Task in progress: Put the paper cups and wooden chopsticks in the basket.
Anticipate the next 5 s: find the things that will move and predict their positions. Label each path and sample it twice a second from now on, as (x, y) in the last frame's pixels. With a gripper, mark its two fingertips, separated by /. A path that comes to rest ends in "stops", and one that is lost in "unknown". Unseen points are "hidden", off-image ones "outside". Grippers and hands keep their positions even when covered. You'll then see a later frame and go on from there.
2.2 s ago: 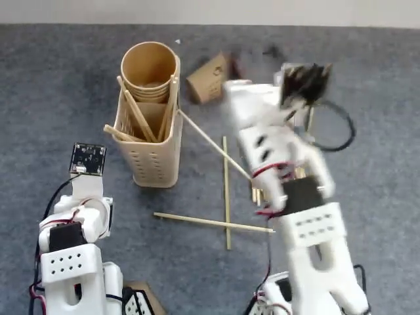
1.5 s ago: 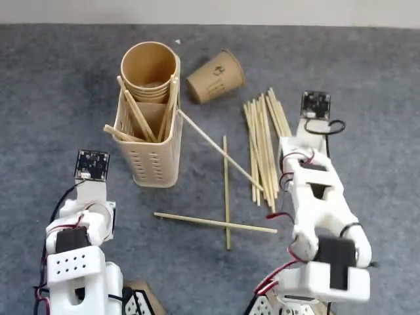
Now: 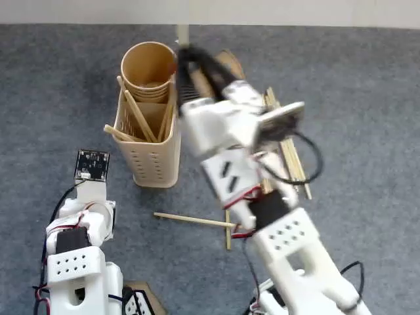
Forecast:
wooden chopstick: (183, 46) (147, 49) (128, 84) (133, 134) stops
wooden chopstick: (295, 150) (295, 150) (295, 150) (295, 150) (295, 150) (295, 150) (295, 150) (297, 148) (282, 132) (197, 56) (155, 54)
right gripper: (181, 49)/(188, 47) (145, 54)/(152, 52) (132, 61)/(156, 54) (221, 93)/(260, 85) (328, 136)/(349, 138) (311, 148)/(328, 147) (295, 152)/(309, 148) (294, 147)/(305, 144) (280, 128)/(286, 126) (193, 59)/(200, 60) (151, 60)/(158, 59)

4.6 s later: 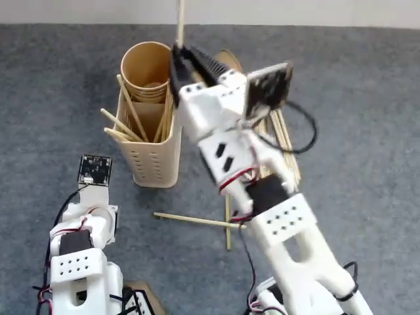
wooden chopstick: (180, 41) (148, 58) (160, 114) (164, 124) stops
wooden chopstick: (286, 133) (286, 133) (286, 133) (286, 133) (286, 133) (286, 133) (287, 133) (289, 131) (260, 52) (199, 40) (136, 57)
wooden chopstick: (283, 138) (283, 138) (283, 138) (283, 138) (283, 138) (283, 138) (284, 137) (289, 133) (254, 59) (197, 44) (127, 68)
wooden chopstick: (282, 144) (282, 144) (282, 144) (282, 144) (282, 144) (281, 143) (282, 141) (287, 136) (255, 67) (196, 50) (126, 75)
right gripper: (175, 45)/(182, 47) (144, 64)/(152, 62) (185, 65)/(218, 57) (263, 113)/(292, 114) (296, 143)/(318, 143) (287, 146)/(306, 142) (281, 142)/(295, 138) (289, 133)/(298, 130) (257, 74)/(268, 72) (191, 49)/(204, 45) (127, 78)/(140, 73)

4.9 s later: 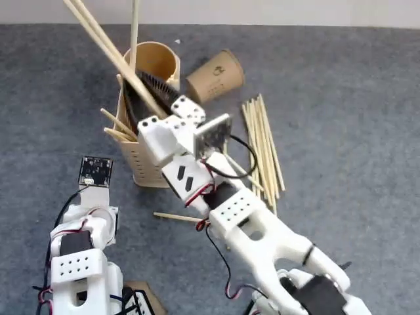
beige plastic basket: (148, 123) (148, 123) (150, 122) (158, 120) (163, 119) (156, 122) stops
stack of paper cups: (149, 72) (148, 72) (150, 72) (161, 69) (168, 67) (153, 71) stops
wooden chopstick: (165, 121) (165, 121) (166, 120) (175, 118) (179, 117) (170, 120) stops
wooden chopstick: (133, 134) (133, 134) (134, 134) (143, 134) (148, 135) (142, 139) stops
wooden chopstick: (165, 123) (165, 123) (167, 123) (175, 120) (180, 119) (172, 121) stops
wooden chopstick: (133, 56) (149, 63) (162, 74) (166, 100) (169, 126) (165, 150) (164, 154) stops
wooden chopstick: (118, 56) (162, 116) (198, 166) (203, 178) (201, 195) (171, 236) (167, 251) stops
wooden chopstick: (117, 63) (161, 121) (196, 170) (201, 181) (205, 197) (207, 233) (206, 245) stops
wooden chopstick: (215, 222) (215, 222) (215, 222) (215, 222) (215, 224) (215, 229) (214, 232) stops
left gripper: (95, 223)/(106, 223) (95, 223)/(106, 223) (95, 223)/(106, 223) (95, 223)/(106, 223) (95, 223)/(106, 223) (95, 223)/(106, 223) (90, 219)/(101, 219) (100, 198)/(113, 209) (117, 184)/(133, 206) (152, 213)/(165, 236) (167, 228)/(175, 249)
right gripper: (125, 76)/(137, 71) (139, 85)/(150, 82) (150, 93)/(163, 90) (149, 97)/(180, 84) (156, 95)/(200, 76) (194, 72)/(236, 55) (253, 134)/(285, 128) (278, 176)/(303, 173) (290, 200)/(311, 199) stops

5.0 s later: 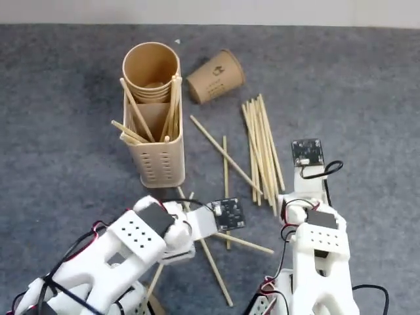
wooden chopstick: (167, 253) (167, 251) (184, 219) (193, 171) (197, 159) (200, 171) (200, 174) stops
wooden chopstick: (205, 246) (205, 247) (217, 250) (222, 248) stops
wooden chopstick: (214, 232) (214, 232) (221, 215) (219, 207) (219, 211) stops
wooden chopstick: (226, 155) (226, 155) (219, 160) (212, 163) stops
wooden chopstick: (268, 163) (268, 163) (265, 150) (256, 94) (251, 63) stops
left gripper: (167, 228)/(175, 249) (171, 224)/(177, 240) (188, 202)/(195, 215) (200, 162)/(208, 176) (207, 153)/(215, 169) (212, 167)/(221, 186) (174, 174)/(185, 188) (125, 180)/(139, 186) (77, 186)/(93, 184) (76, 198)/(91, 197) (85, 209)/(97, 209)
right gripper: (290, 202)/(311, 200) (290, 202)/(311, 200) (290, 202)/(311, 200) (290, 202)/(311, 200) (292, 202)/(313, 200) (295, 201)/(316, 200) (293, 190)/(313, 189) (288, 177)/(309, 175) (284, 163)/(304, 160) (276, 149)/(290, 146) (270, 132)/(279, 130)

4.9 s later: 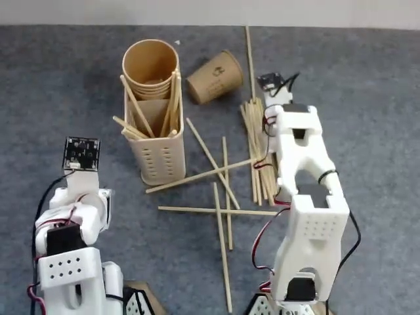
wooden chopstick: (272, 142) (281, 108) (200, 14) (164, 35) (150, 39) (156, 56) (162, 76) (166, 95) (171, 114) (173, 121) (173, 121)
right gripper: (268, 136)/(277, 135) (279, 112)/(286, 111) (196, 14)/(203, 9) (159, 36)/(167, 34) (144, 39)/(154, 37) (153, 67)/(162, 64) (177, 93)/(188, 90) (212, 116)/(225, 113) (246, 138)/(262, 135) (263, 147)/(278, 144) (268, 146)/(281, 143)

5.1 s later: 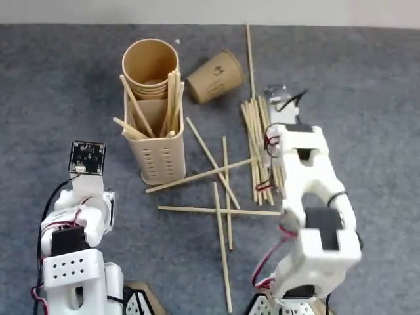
wooden chopstick: (274, 145) (227, 39) (145, 62) (150, 95) (161, 128) stops
wooden chopstick: (270, 145) (223, 40) (141, 62) (143, 93) (152, 124) stops
wooden chopstick: (259, 149) (259, 149) (259, 149) (259, 149) (259, 149) (260, 129) (260, 108) (261, 87) (182, 63) (139, 57) (154, 93)
wooden chopstick: (257, 152) (257, 152) (257, 152) (257, 152) (257, 152) (257, 131) (257, 109) (257, 87) (176, 64) (133, 57) (162, 129)
right gripper: (269, 146)/(281, 143) (219, 49)/(231, 47) (142, 90)/(154, 82) (201, 120)/(216, 114) (270, 148)/(289, 145) (269, 141)/(286, 139) (264, 133)/(278, 131) (259, 124)/(270, 122) (181, 98)/(193, 93) (139, 88)/(151, 82) (144, 87)/(167, 70)

